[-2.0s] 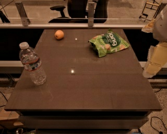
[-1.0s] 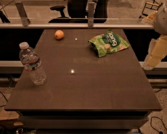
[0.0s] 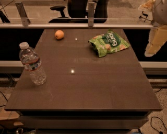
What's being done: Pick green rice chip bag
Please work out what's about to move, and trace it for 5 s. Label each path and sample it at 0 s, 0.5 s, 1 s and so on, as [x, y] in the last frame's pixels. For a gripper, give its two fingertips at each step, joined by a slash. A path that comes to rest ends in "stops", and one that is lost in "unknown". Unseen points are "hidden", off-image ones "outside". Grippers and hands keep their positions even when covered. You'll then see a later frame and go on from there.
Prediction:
robot gripper: [148, 55]/[139, 8] [142, 51]/[130, 7] [135, 46]/[122, 6] [134, 45]/[121, 7] [132, 43]/[117, 7] [126, 44]/[111, 12] [120, 47]/[105, 17] [115, 50]/[100, 21] [112, 52]/[97, 25] [111, 53]/[96, 28] [111, 54]/[97, 28]

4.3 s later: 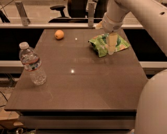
green rice chip bag: [109, 43] [109, 43] [109, 43] [109, 43] [109, 44] [109, 44] [109, 45] [110, 45] [111, 44] [113, 41] [115, 38]
robot gripper: [111, 53]/[96, 28] [111, 53]/[97, 28] [111, 54]/[98, 28] [112, 54]/[98, 28] [112, 55]/[99, 32] [113, 55]/[100, 36] [112, 54]/[102, 39] [111, 54]/[104, 41] [112, 52]/[105, 40] [114, 50]/[107, 38] [115, 47]/[109, 35]

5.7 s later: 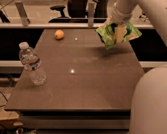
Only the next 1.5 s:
green rice chip bag: [118, 33] [121, 28] [124, 22] [126, 18]
robot gripper: [118, 42]/[111, 30] [121, 37]/[115, 24] [123, 32]/[118, 18] [125, 29]/[120, 14]

